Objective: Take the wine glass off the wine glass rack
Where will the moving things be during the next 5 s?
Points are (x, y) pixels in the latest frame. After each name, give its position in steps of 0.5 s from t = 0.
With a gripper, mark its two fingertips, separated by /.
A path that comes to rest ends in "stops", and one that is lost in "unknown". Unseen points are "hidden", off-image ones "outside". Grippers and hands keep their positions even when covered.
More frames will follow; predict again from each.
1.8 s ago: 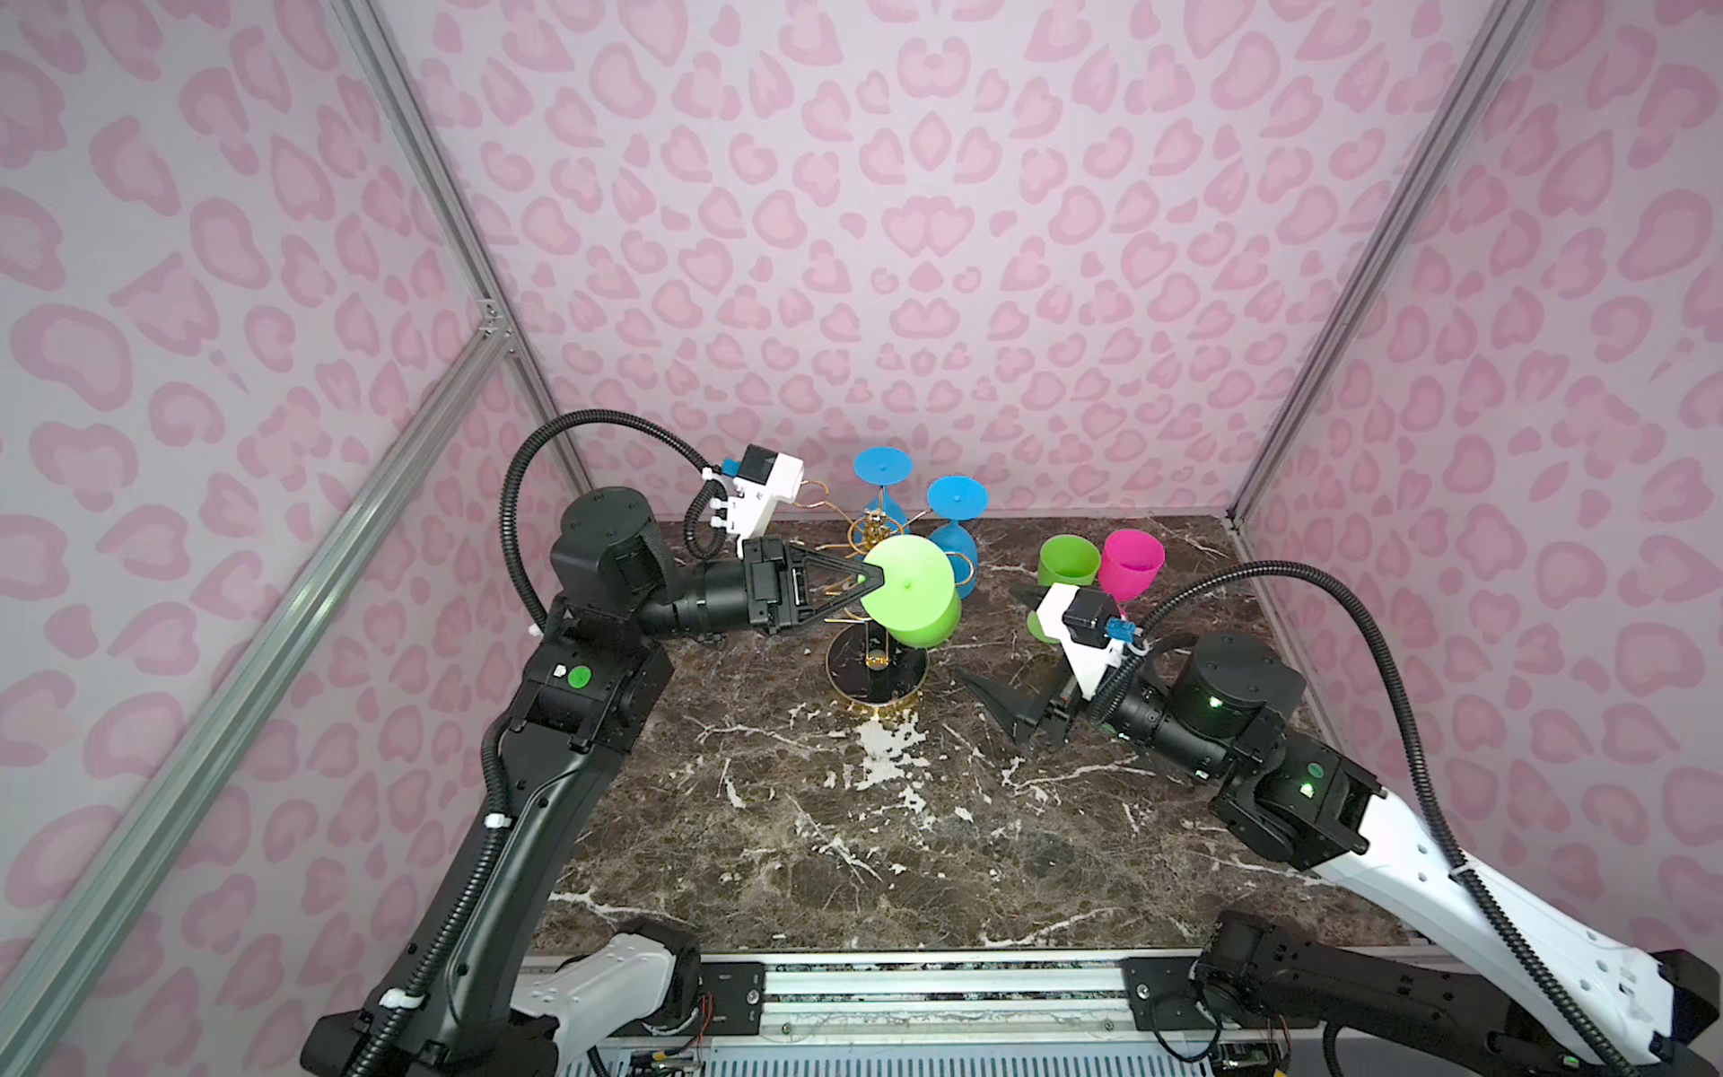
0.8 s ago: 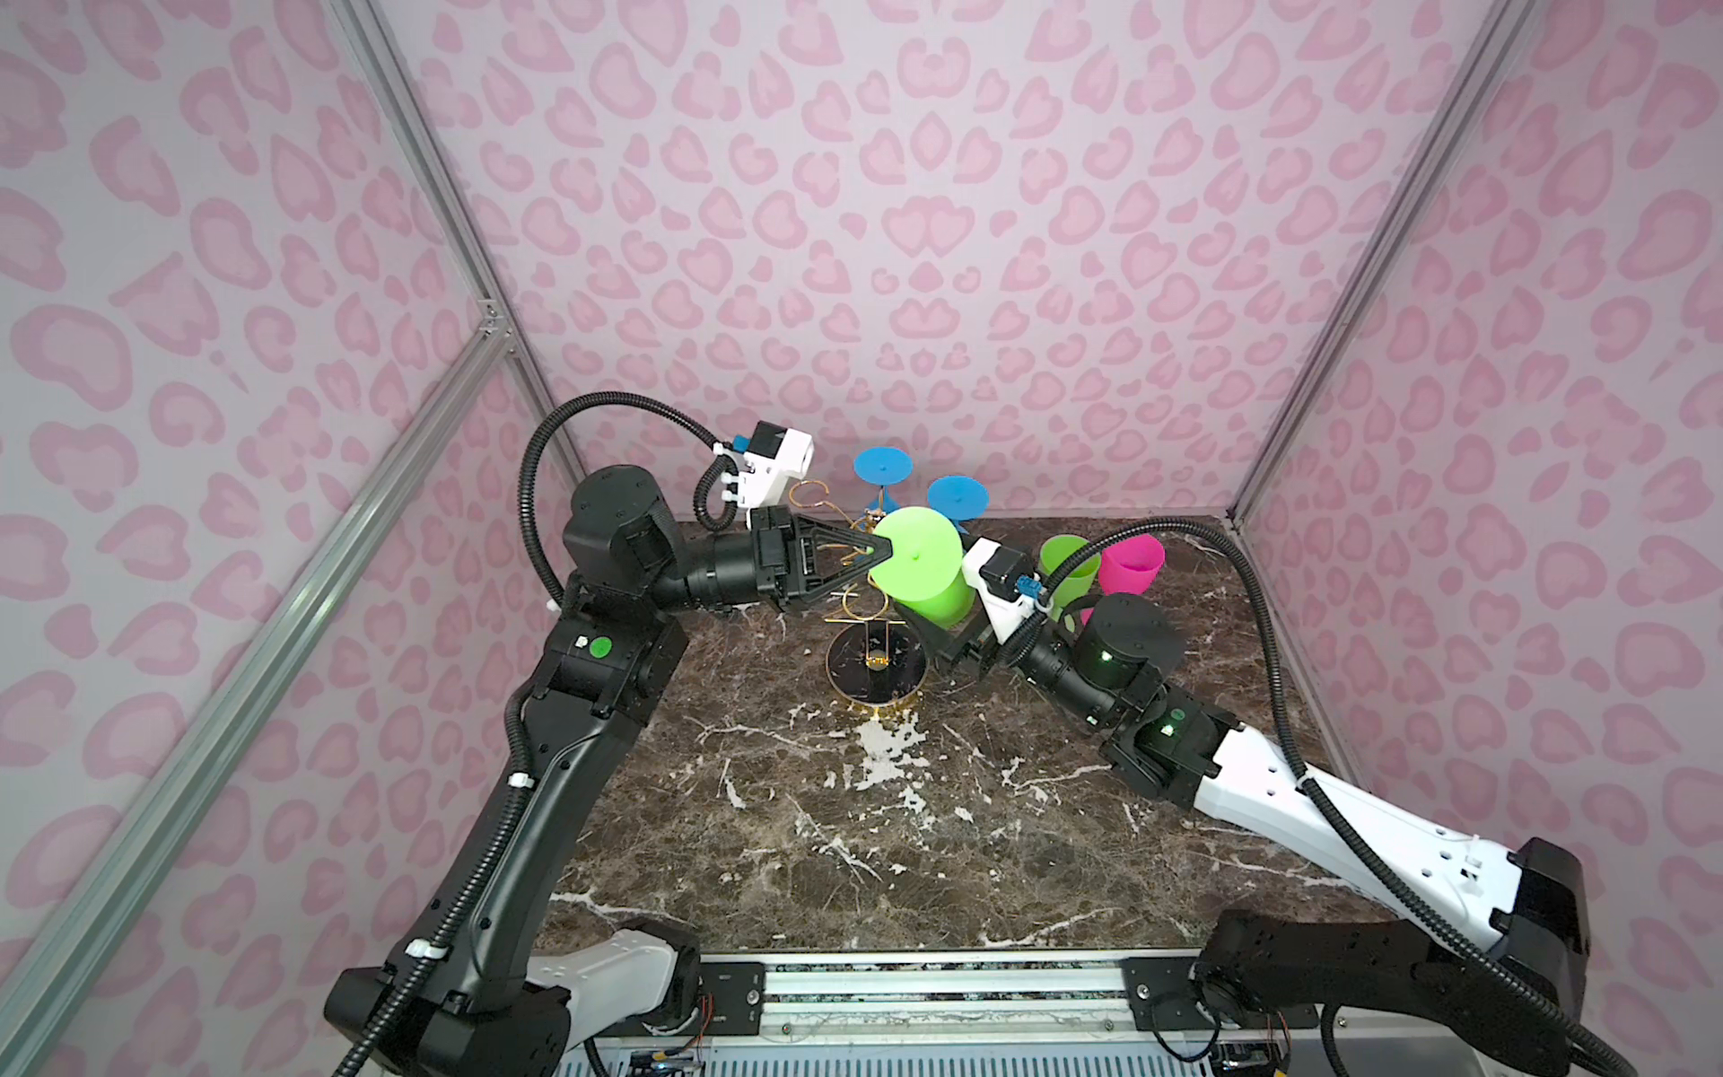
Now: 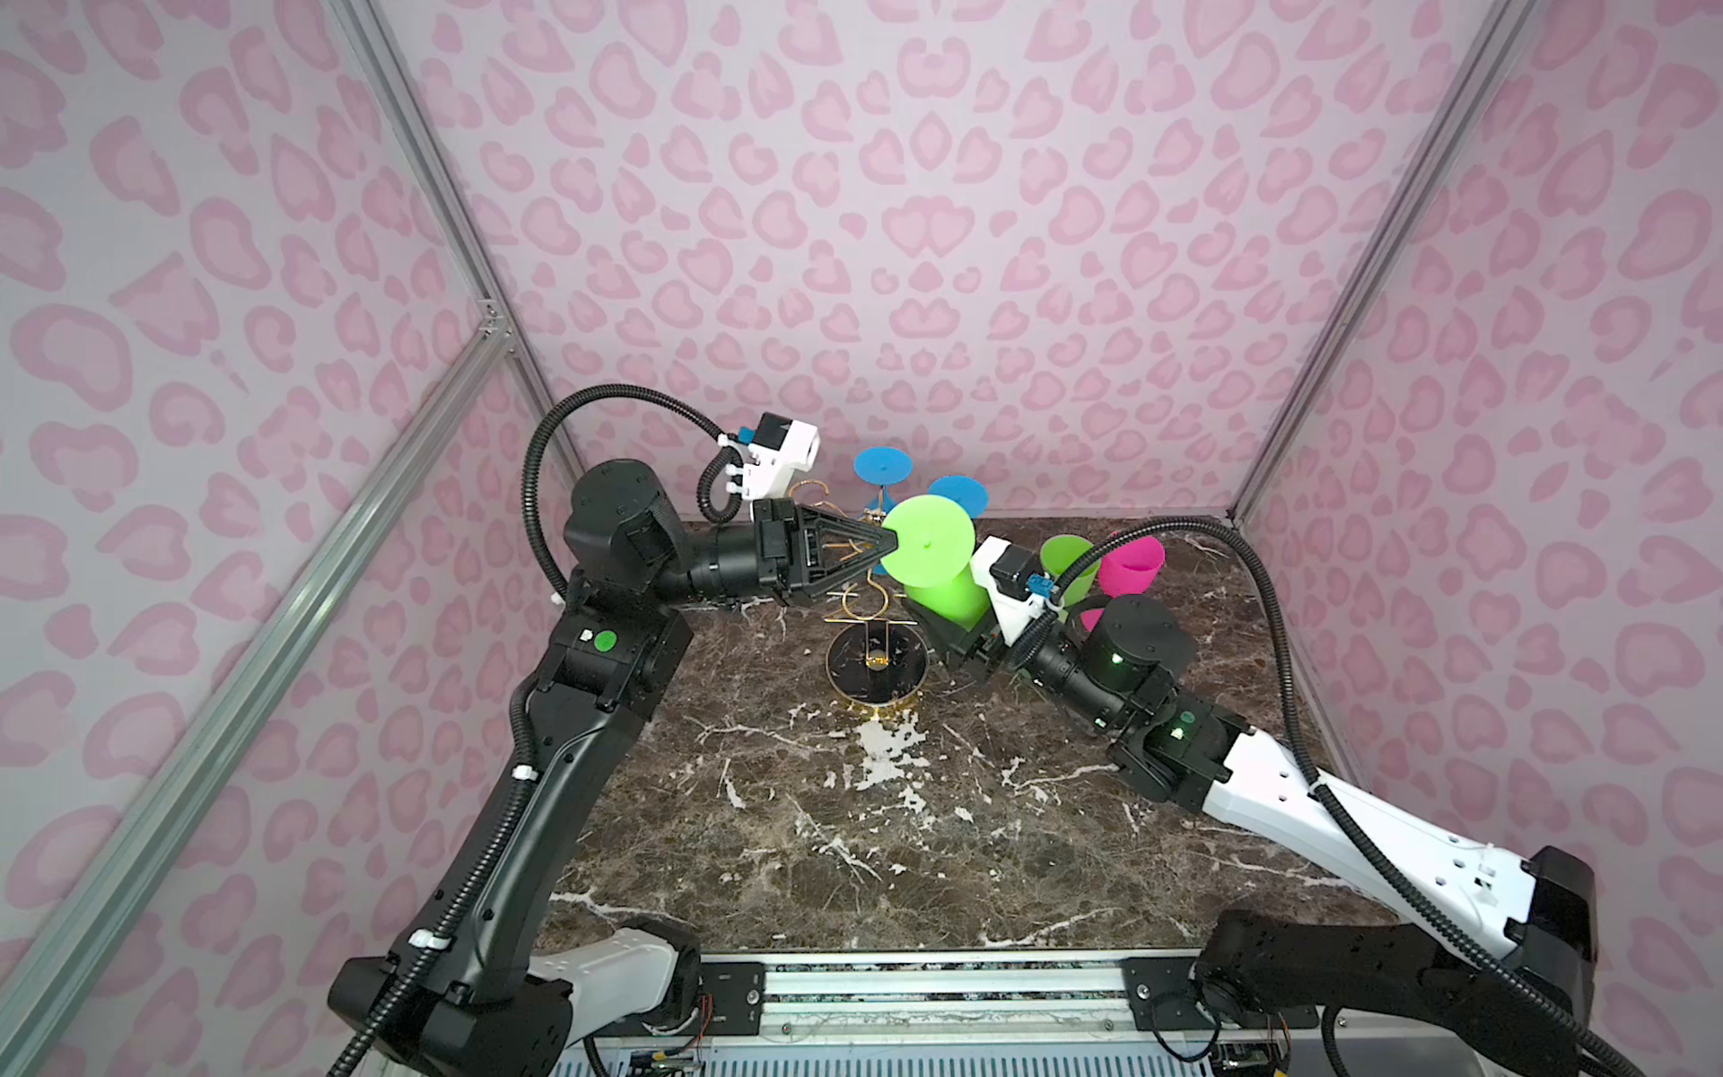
green wine glass: (937, 563) (1020, 522) (1023, 552) (993, 574) (959, 583) (949, 584) (955, 579) (959, 562) (954, 541) (950, 528) (953, 521)
robot's left gripper: (895, 544)/(895, 540) (882, 520)/(889, 521) (876, 475)/(901, 516) (908, 494)/(924, 538) (911, 490)/(925, 532) (914, 511)/(917, 519) (907, 514)/(910, 519) (879, 488)/(882, 493) (872, 473)/(875, 477) stops
robot's right gripper: (907, 596)/(955, 543) (982, 560)/(1033, 522) (1005, 592)/(1055, 560) (971, 612)/(1015, 580) (933, 624)/(974, 592) (922, 623)/(963, 594) (926, 628)/(976, 589) (1030, 626)/(1078, 580) (1054, 615)/(1094, 592) (1006, 568)/(1043, 548) (1003, 536)/(1014, 530)

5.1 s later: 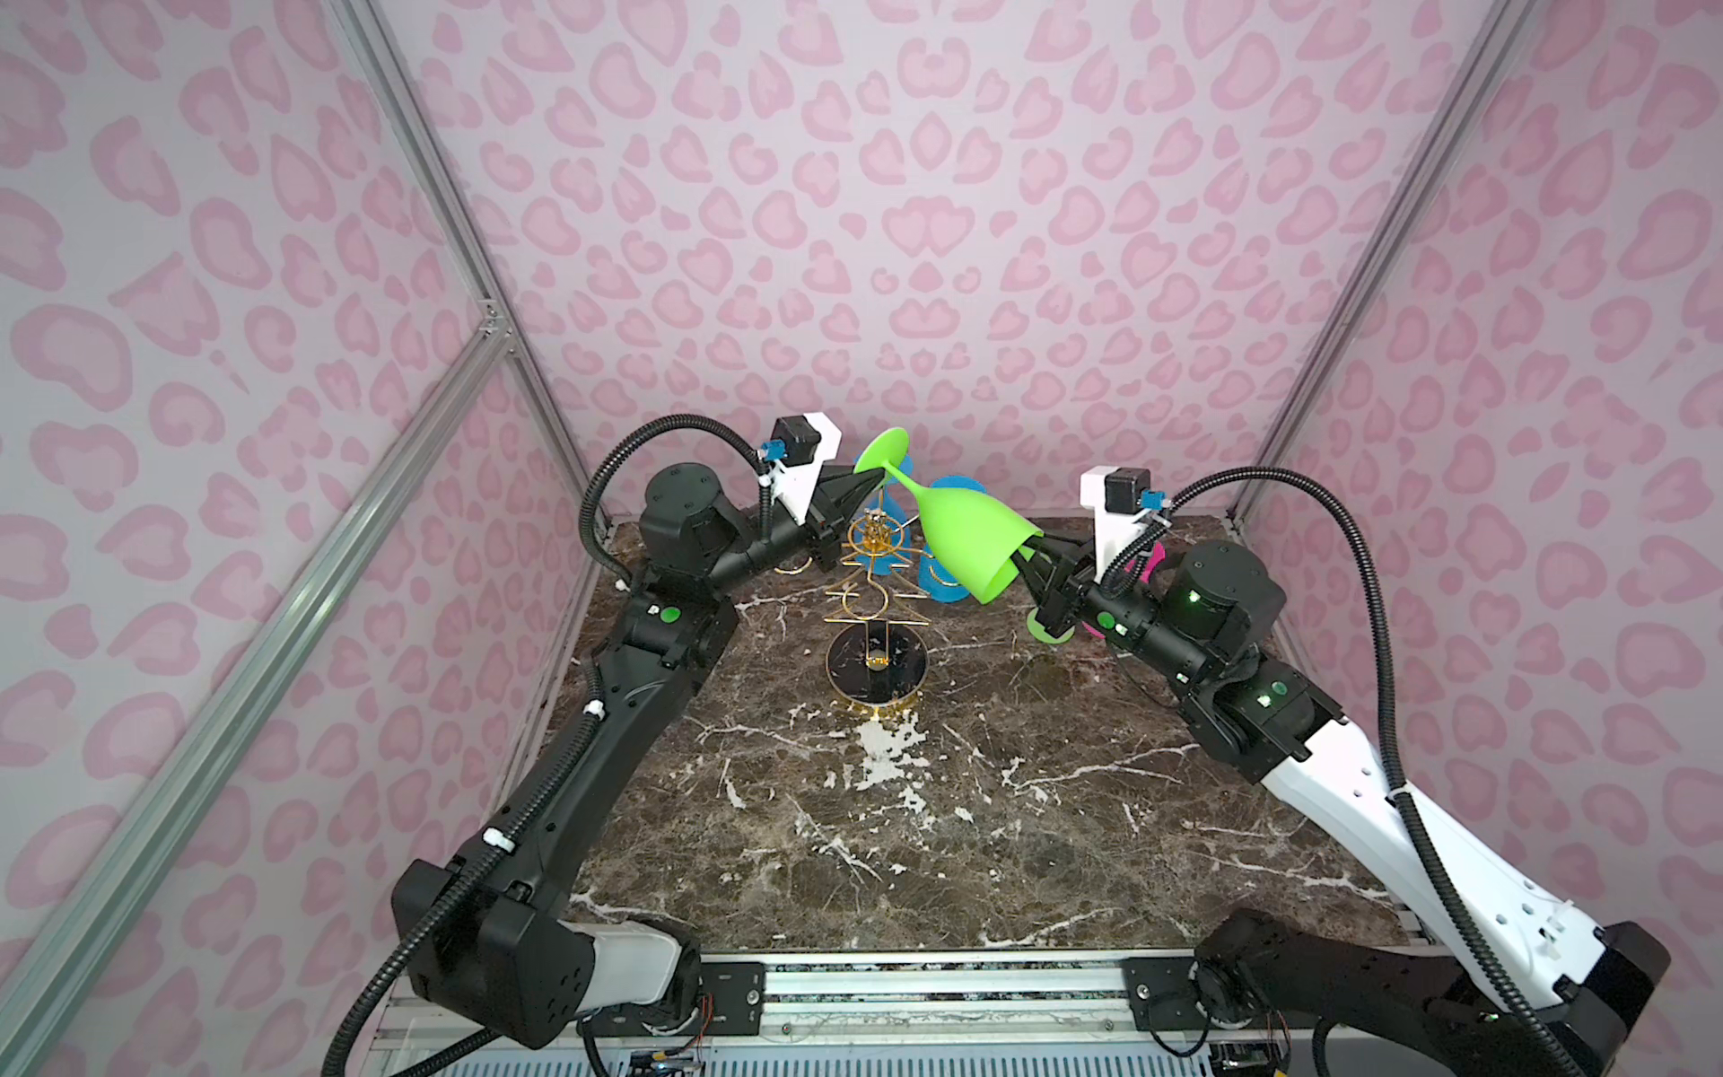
green wine glass: (953, 520) (985, 509) (1125, 557) (1142, 657) (1174, 685) (1189, 655) (1192, 631) stops
robot's left gripper: (881, 469)/(884, 473) (867, 446)/(908, 492) (781, 413)/(847, 449) (702, 385)/(780, 411) (661, 375)/(754, 404) (658, 441)/(750, 469) (650, 474)/(744, 501) (647, 474)/(742, 499) (644, 476)/(740, 499) (634, 489)/(728, 501) (630, 497)/(723, 504)
robot's right gripper: (1004, 534)/(1011, 530) (1038, 524)/(1040, 523) (1172, 584)/(1175, 584) (1184, 694)/(1187, 694) (1220, 692)/(1223, 692) (1236, 641)/(1239, 641) (1229, 623)/(1232, 623) (1224, 619)/(1228, 620) (1224, 602)/(1243, 604) (1186, 582)/(1215, 586) (1050, 537)/(1074, 548)

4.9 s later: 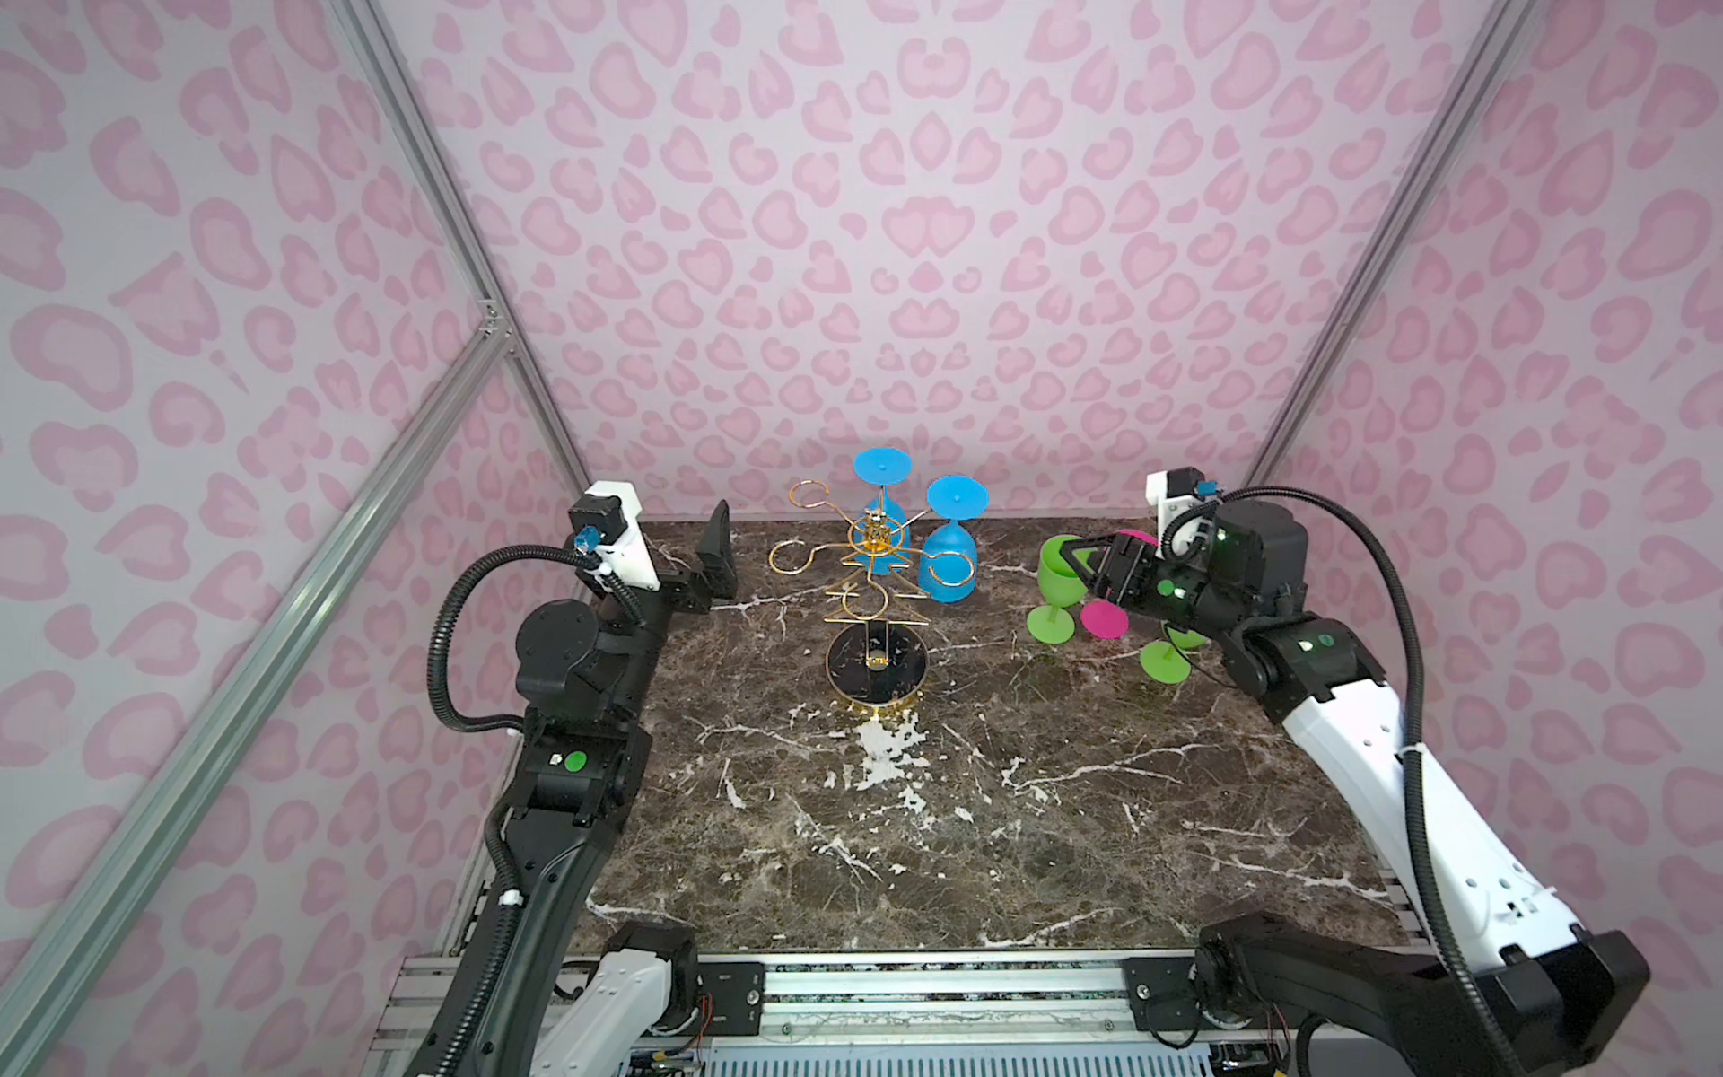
blue wine glass: (950, 541) (950, 541) (950, 541) (950, 541) (954, 536) (961, 528) (952, 528) (944, 528) (936, 534) (966, 527) (1005, 515)
robot's right gripper: (1065, 546)/(1090, 557) (1000, 491)/(1017, 506) (972, 475)/(987, 489) (968, 486)/(980, 497) (974, 492)/(979, 496) (976, 487)/(977, 489) (972, 487)/(973, 489) (964, 484)/(964, 486) (957, 494)/(958, 496) (965, 507)/(965, 508) (1002, 513)/(1002, 514)

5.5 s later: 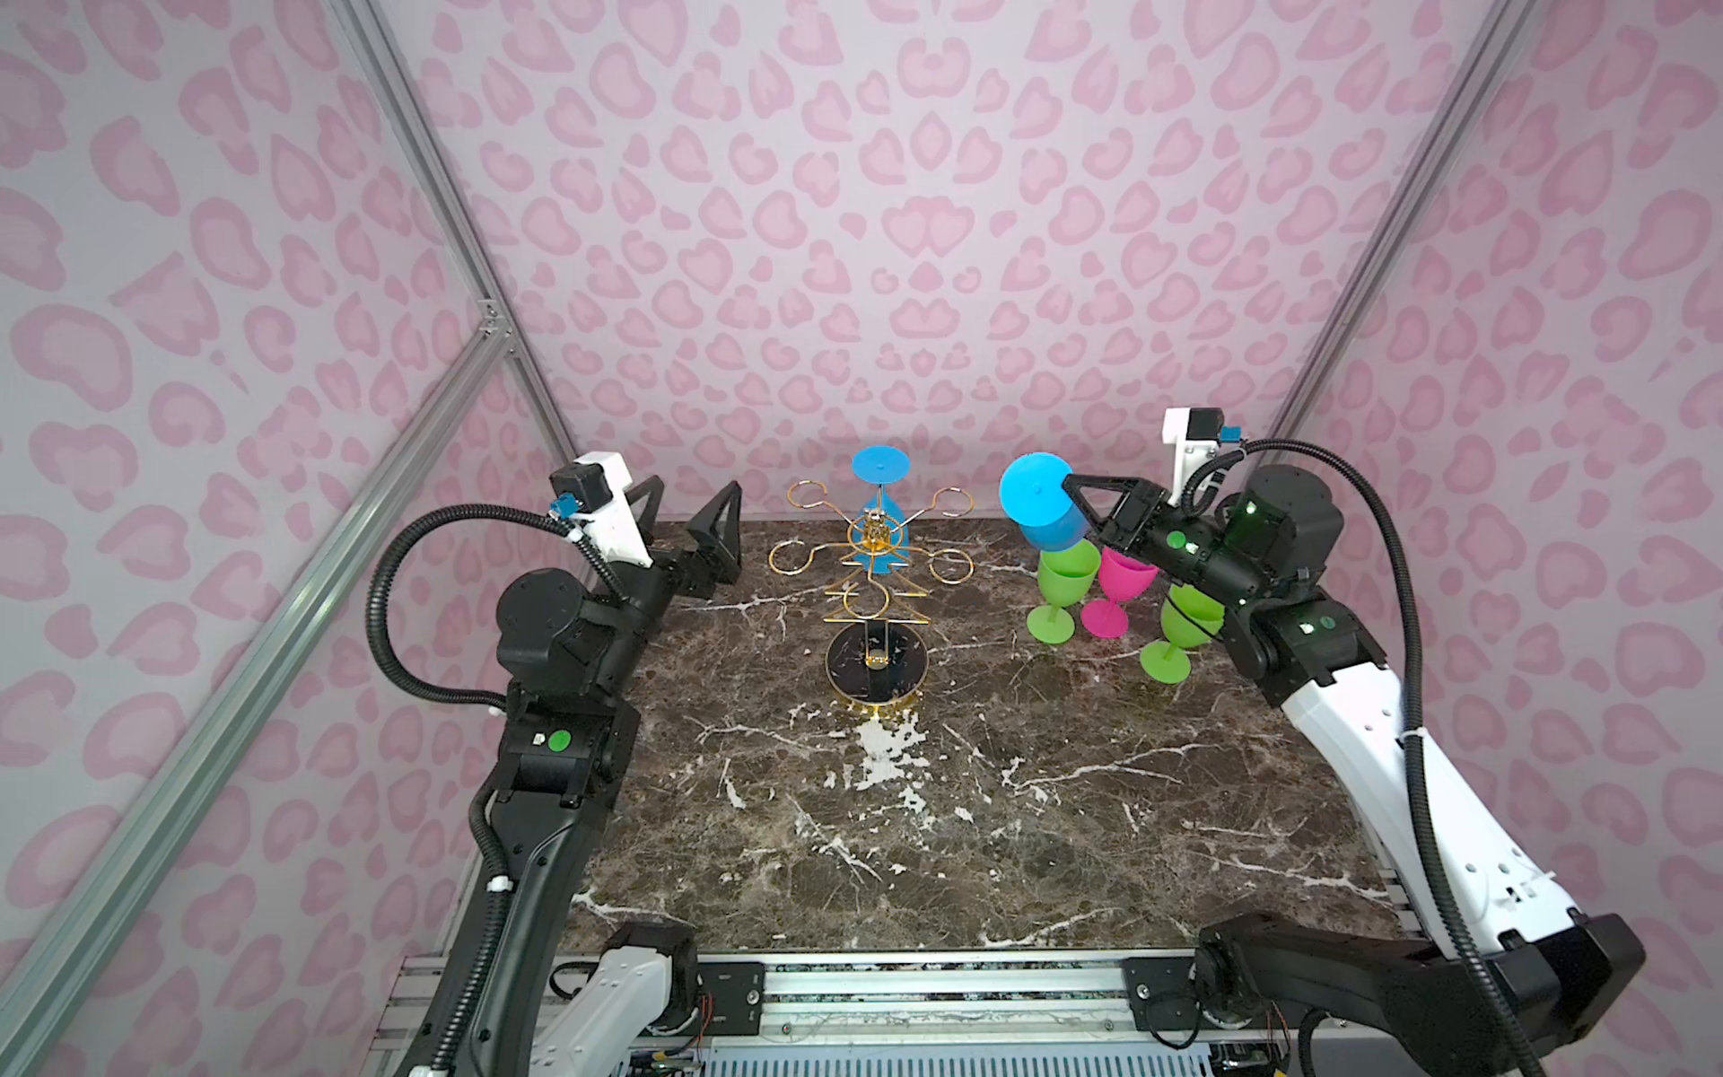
blue wine glass: (1044, 503) (1009, 503) (973, 503) (942, 503) (930, 502) (922, 496) (914, 479) stops
robot's left gripper: (662, 479)/(737, 486) (817, 489)/(837, 504) (892, 527)/(895, 541) (909, 531)/(911, 543) (920, 536)/(920, 540) (922, 525)/(922, 526) (917, 493)/(918, 493) (914, 483)/(915, 482) stops
robot's right gripper: (1065, 481)/(1066, 482) (1062, 493)/(1064, 492) (991, 512)/(992, 511) (959, 515)/(960, 514) (946, 507)/(947, 506) (954, 514)/(969, 500) (1010, 598)/(1072, 554) (968, 571)/(1037, 516) (907, 533)/(973, 476) (883, 511)/(949, 459) (871, 506)/(934, 456)

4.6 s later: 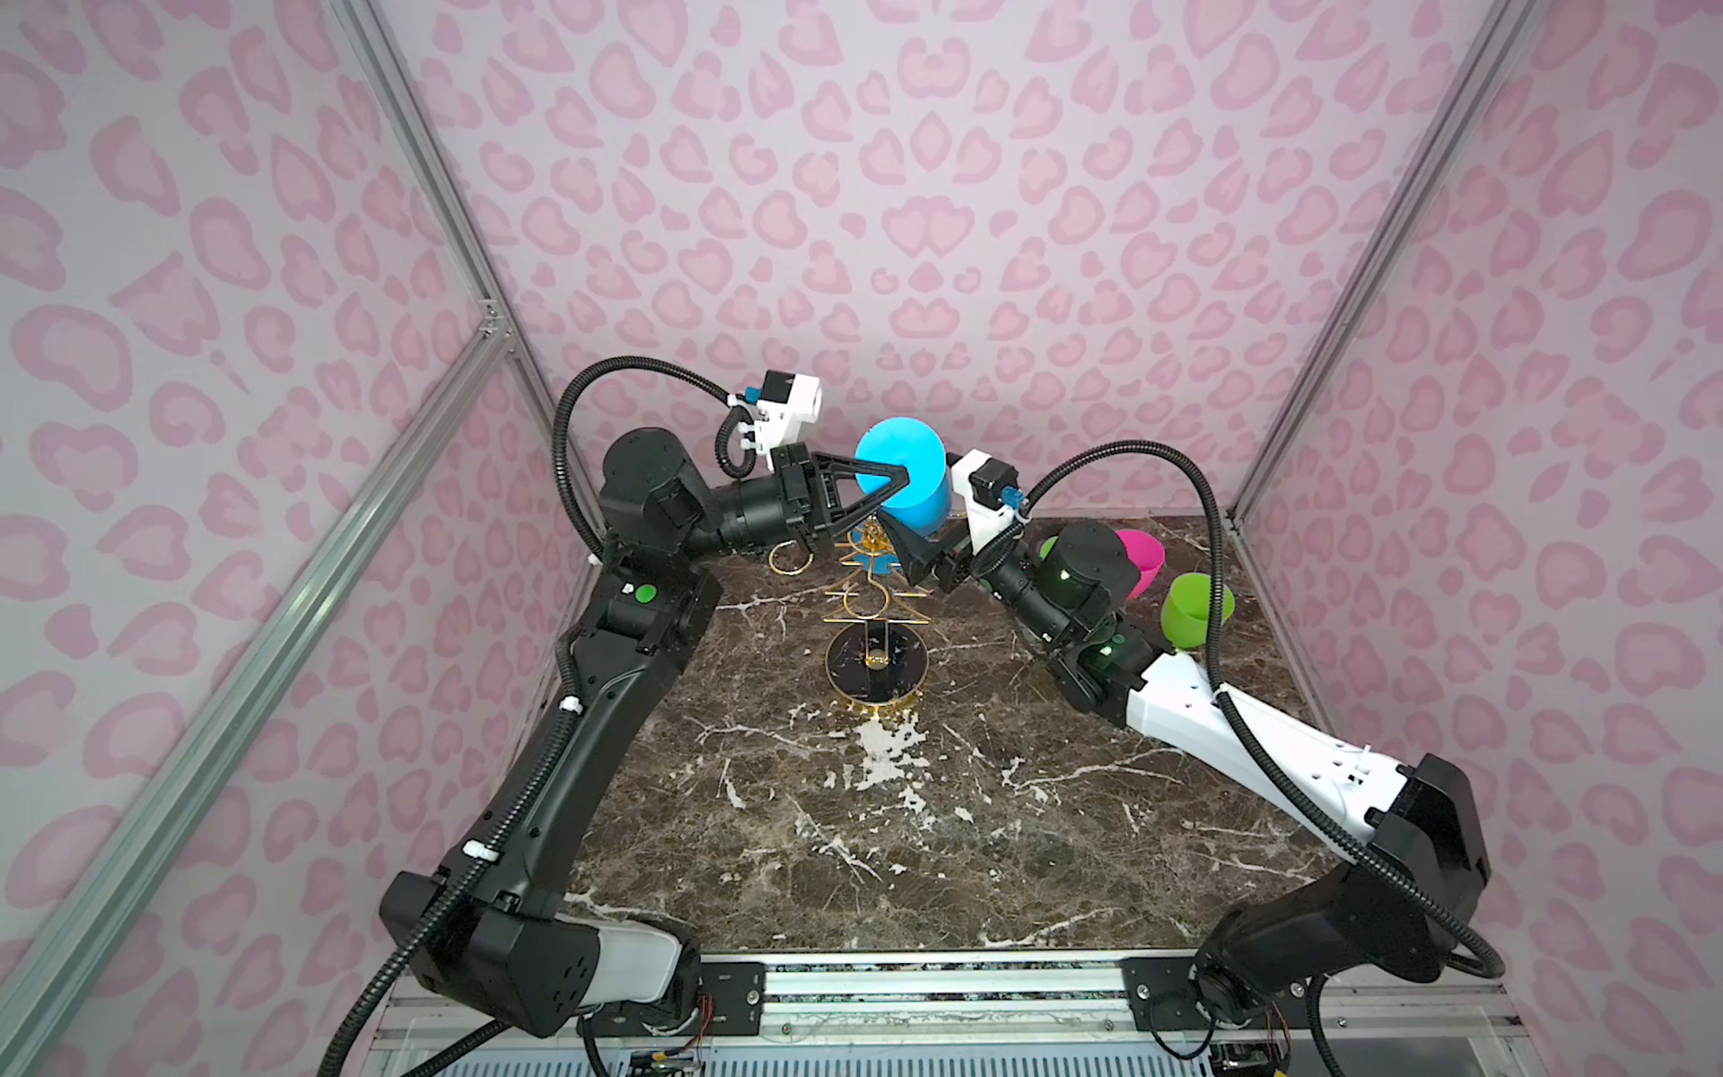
blue wine glass: (905, 477) (907, 477) (924, 477) (975, 477) (1013, 541) (995, 575) (964, 598) (931, 619) stops
robot's left gripper: (907, 479)/(907, 477) (908, 481)/(908, 480) (904, 481)/(903, 475) (892, 481)/(892, 465) (853, 484)/(874, 504) (850, 505)/(881, 555) (881, 530)/(897, 575) (886, 538)/(898, 577) (887, 548)/(892, 564) (883, 544)/(886, 549) (870, 541)/(872, 545)
robot's right gripper: (882, 510)/(948, 458) (871, 506)/(932, 458) (881, 506)/(934, 465) (930, 496)/(983, 462) (980, 576)/(1028, 543) (967, 612)/(1011, 581) (936, 633)/(975, 602) (904, 654)/(938, 623) (894, 654)/(928, 624) (902, 649)/(939, 616) (933, 640)/(976, 594)

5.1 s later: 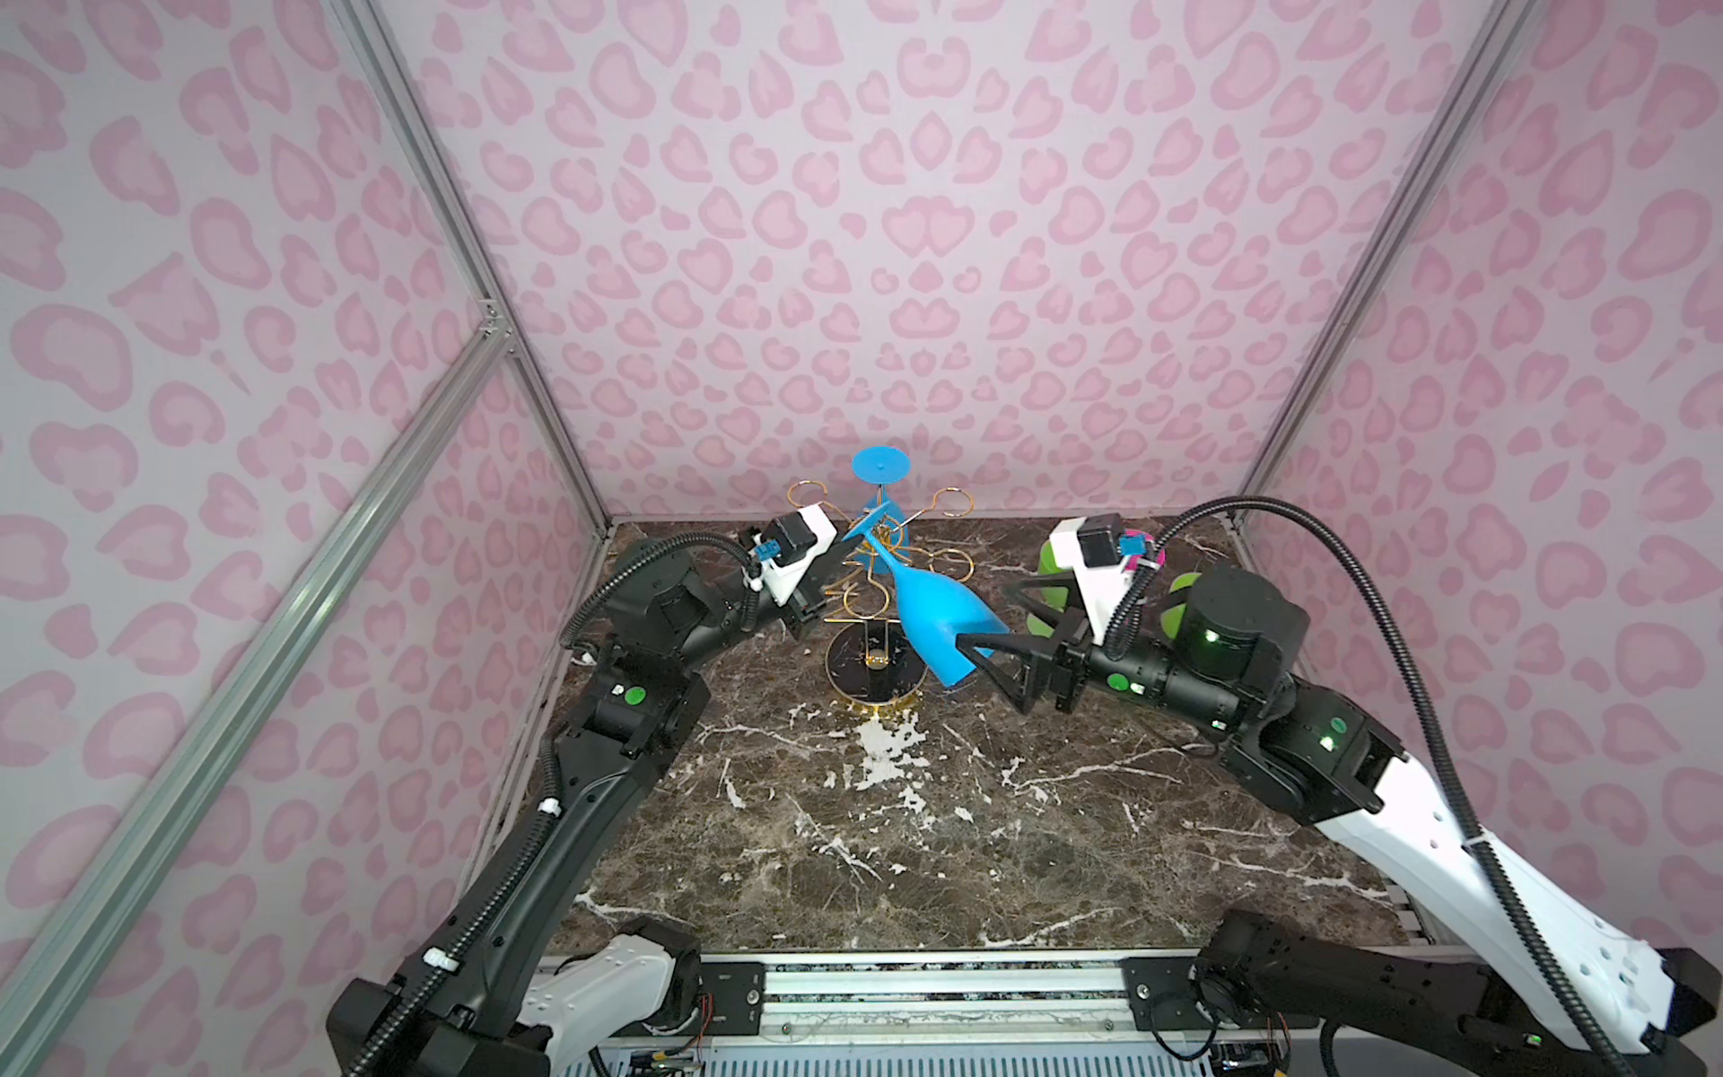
blue wine glass: (929, 603) (925, 593) (921, 582) (917, 572) (926, 564) (1007, 558) (1093, 576) (1064, 617) (1039, 648) (1022, 645) (1012, 644)
robot's left gripper: (857, 532)/(860, 536) (840, 517)/(843, 520) (840, 516)/(843, 519) (839, 517)/(842, 520) (832, 515)/(840, 522) (786, 501)/(830, 529) (651, 521)/(725, 518) (643, 546)/(723, 545) stops
robot's right gripper: (959, 637)/(1002, 587) (1054, 609)/(1083, 589) (1000, 598)/(1022, 584) (977, 587)/(989, 579) (971, 578)/(972, 577) (1053, 559)/(1055, 558) (1187, 611)/(1190, 611) (1130, 661)/(1133, 661) (1080, 635)/(1083, 635) (1051, 628)/(1053, 628) (1044, 628)/(1047, 627)

